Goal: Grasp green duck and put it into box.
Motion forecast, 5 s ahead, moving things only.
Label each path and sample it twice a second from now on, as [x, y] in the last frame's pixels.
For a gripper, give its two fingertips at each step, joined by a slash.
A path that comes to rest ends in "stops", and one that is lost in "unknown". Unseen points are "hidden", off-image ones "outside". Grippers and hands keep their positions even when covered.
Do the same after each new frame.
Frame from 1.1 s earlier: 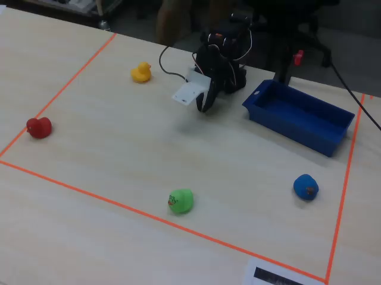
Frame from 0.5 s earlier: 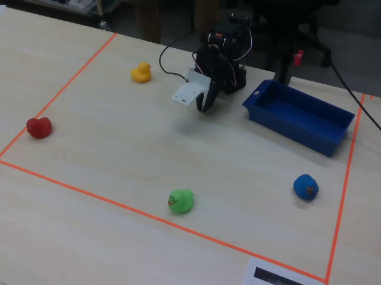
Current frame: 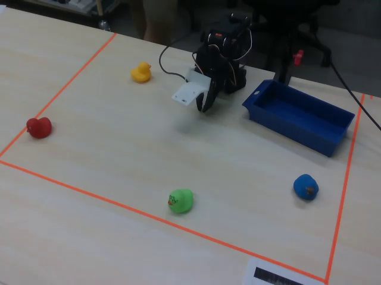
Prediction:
green rubber duck: [181, 201] [181, 201] [181, 201] [181, 201] [181, 201] [181, 201] [181, 201] [181, 201] [181, 199] [176, 169] [270, 99]
gripper: [201, 112]/[201, 112] [201, 112]/[201, 112] [202, 112]/[202, 112] [203, 113]/[203, 113] [180, 114]/[192, 119] [161, 126]/[185, 135] [158, 159]/[183, 167] [158, 186]/[181, 193] [166, 202]/[183, 207] [167, 177]/[171, 178] [263, 105]/[267, 106]

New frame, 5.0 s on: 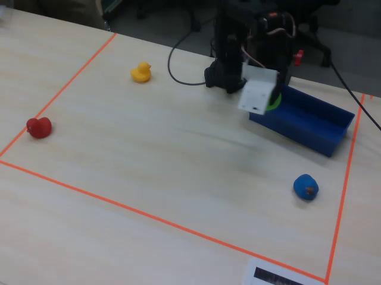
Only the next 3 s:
green rubber duck: [270, 99] hidden [305, 118] [320, 134] stops
gripper: [263, 105]/[267, 106] [304, 95]/[308, 95] [284, 113]/[308, 112] [226, 83]/[226, 83] [196, 111]/[196, 111] [204, 118]/[204, 118] [208, 114]/[209, 114]

